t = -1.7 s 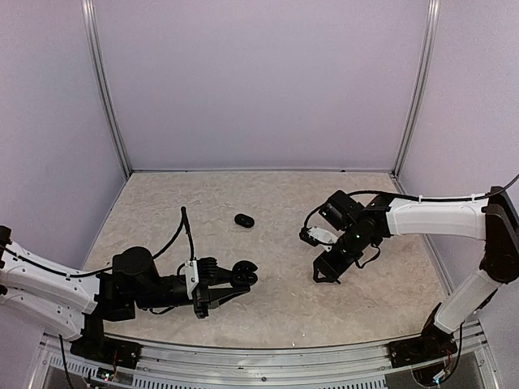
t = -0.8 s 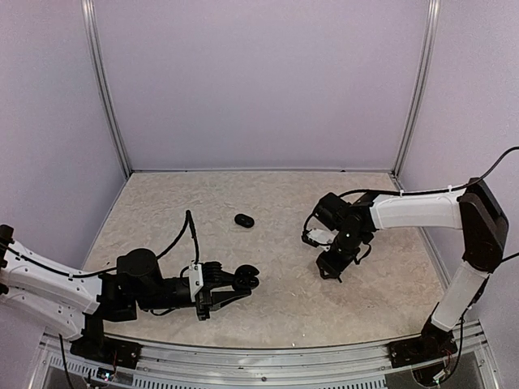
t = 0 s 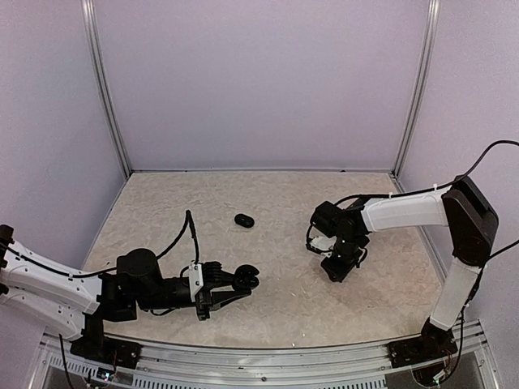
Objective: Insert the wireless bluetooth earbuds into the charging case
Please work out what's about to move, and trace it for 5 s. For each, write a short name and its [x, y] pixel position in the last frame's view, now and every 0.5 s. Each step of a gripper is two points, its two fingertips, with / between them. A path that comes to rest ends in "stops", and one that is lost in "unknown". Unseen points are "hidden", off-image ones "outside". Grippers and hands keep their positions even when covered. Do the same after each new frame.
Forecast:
black round charging case: [247, 277] [246, 275] [239, 266] [233, 258] [233, 256] [232, 253] [235, 253] [236, 254] [239, 255] [242, 260] [242, 263]
black earbud: hidden [336, 277] [328, 250] [311, 221] [304, 226] [276, 241] [251, 254] [247, 255] [251, 256] [254, 259] [252, 264]
robot's left gripper: [248, 281]/[250, 292] [248, 280]/[250, 291] [241, 271]/[243, 281] [237, 263]/[240, 273] [237, 262]/[240, 273] [237, 256]/[240, 267] [241, 255]/[245, 267] [241, 253]/[245, 265] [244, 255]/[249, 268] [246, 258]/[250, 271] [248, 263]/[251, 276]
robot's right gripper: [333, 279]/[339, 272] [334, 277]/[338, 273] [323, 248]/[327, 246] [306, 210]/[306, 210] [304, 218]/[301, 216] [273, 239]/[270, 232] [251, 253]/[250, 245] [249, 254]/[249, 247] [253, 251]/[253, 243] [256, 255]/[255, 247] [256, 266]/[255, 258]

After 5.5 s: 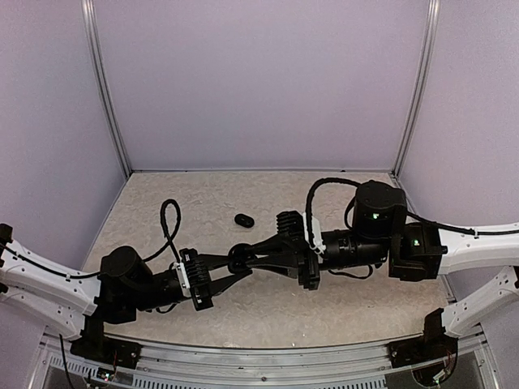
black round charging case: [241, 259] [239, 250] [237, 244] [235, 242] [234, 241] [233, 240] [230, 236] stops
black earbud: [246, 260] [243, 250] [240, 241] [240, 239] [240, 238] [237, 239] [237, 238] [246, 227] [244, 224] [239, 225] [236, 227]
robot's left gripper: [246, 258]/[251, 270] [243, 249]/[248, 261] [242, 243]/[248, 255] [239, 242]/[245, 253] [238, 241]/[244, 251] [237, 240]/[243, 251] [234, 238]/[241, 248] [230, 232]/[238, 242] [230, 231]/[238, 241] [233, 234]/[240, 243] [234, 235]/[241, 244]
robot's right gripper: [247, 262]/[247, 254] [245, 245]/[246, 237] [239, 241]/[241, 234] [241, 236]/[243, 230] [241, 236]/[244, 229] [239, 237]/[241, 231] [237, 242]/[239, 237] [250, 219]/[253, 215] [242, 223]/[246, 220] [241, 219]/[245, 216] [237, 225]/[241, 221]

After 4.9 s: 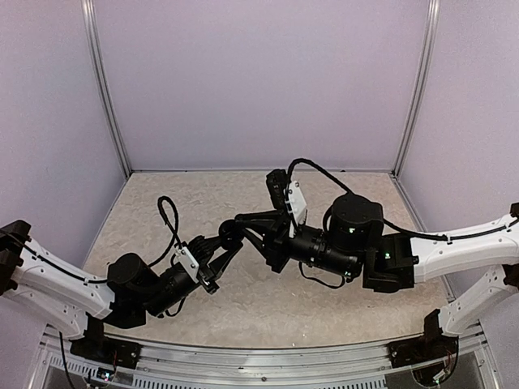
robot's left gripper: [233, 235]/[241, 244] [234, 235]/[241, 244] [233, 234]/[240, 243] [233, 234]/[241, 243] [234, 234]/[241, 243] [234, 233]/[241, 242] [238, 242]/[242, 254] stops
robot's right gripper: [238, 224]/[242, 220] [236, 225]/[239, 222] [235, 226]/[239, 222] [234, 231]/[237, 227] [232, 237]/[242, 226] [237, 243]/[257, 217] [271, 222]/[290, 189] [334, 200]/[356, 195] [367, 229]/[386, 231] [368, 222]/[381, 224] [366, 226]/[373, 227]

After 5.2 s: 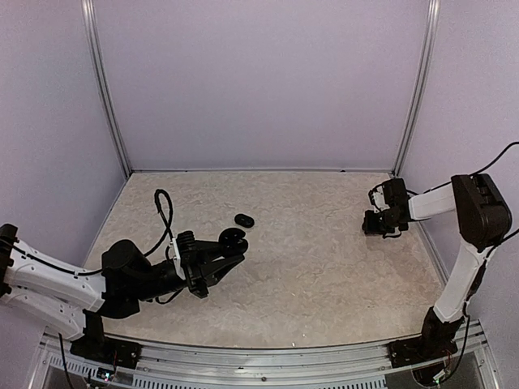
black round charging case: [233, 241] [227, 237] [223, 234] [225, 236] [227, 238] stops
robot's left gripper: [238, 245]/[242, 255] [233, 240]/[237, 251] [229, 237]/[233, 248] [230, 240]/[234, 251] stops
robot's right gripper: [363, 227]/[366, 228] [323, 238]/[324, 238] [272, 286]/[273, 284] [276, 288]/[283, 277] [278, 293]/[286, 284] [284, 285]/[293, 275] [287, 279]/[295, 272] [281, 285]/[288, 278] [280, 284]/[286, 277] [280, 283]/[283, 278] [280, 283]/[282, 280]

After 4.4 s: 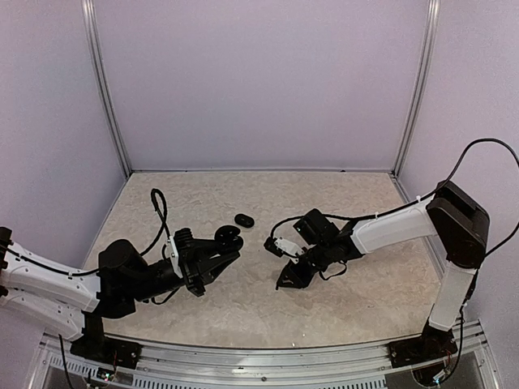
black round charging case: [229, 239] [229, 239] [228, 239] [228, 239] [227, 238] [226, 238] [220, 235] [213, 228] stops
black earbud: [278, 284] [280, 284] [281, 284] [281, 284] hidden hidden [265, 246] [262, 215] [236, 218] [221, 224] [217, 226]
robot's left gripper: [233, 242]/[237, 252] [233, 242]/[238, 252] [233, 242]/[237, 252] [232, 242]/[237, 252] [232, 242]/[236, 253] [231, 241]/[236, 251] [226, 239]/[231, 248] [218, 231]/[223, 240] stops
robot's right gripper: [279, 284]/[284, 278] [280, 283]/[282, 280] [281, 273]/[285, 267] [274, 282]/[280, 275] [277, 286]/[280, 282] [276, 288]/[278, 286] [267, 249]/[268, 247] [266, 215]/[267, 213] [240, 223]/[241, 221] [221, 227]/[222, 225] [220, 222]/[220, 221]

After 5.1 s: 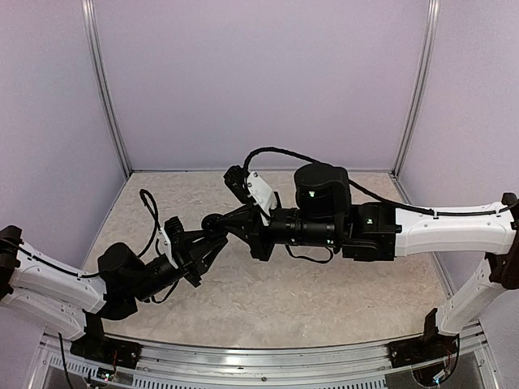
black round charging case: [214, 227] [213, 226] [213, 225] [213, 225] [215, 229] [220, 237] [225, 237] stops
robot's left gripper: [220, 230]/[225, 238] [219, 229]/[224, 237] [218, 229]/[224, 237] [218, 229]/[224, 237] [220, 231]/[225, 239] [225, 240]/[230, 250] [230, 243]/[233, 252] [230, 243]/[234, 252] [232, 243]/[236, 252] [232, 241]/[236, 250] [235, 244]/[239, 254]
robot's right gripper: [219, 223]/[220, 222] [219, 223]/[219, 223] [218, 226]/[218, 226] [218, 231]/[221, 227] [221, 240]/[228, 226] [231, 236]/[249, 192] [225, 247]/[245, 201] [218, 241]/[241, 198] [216, 241]/[240, 200] [215, 238]/[235, 202] [213, 230]/[233, 195]

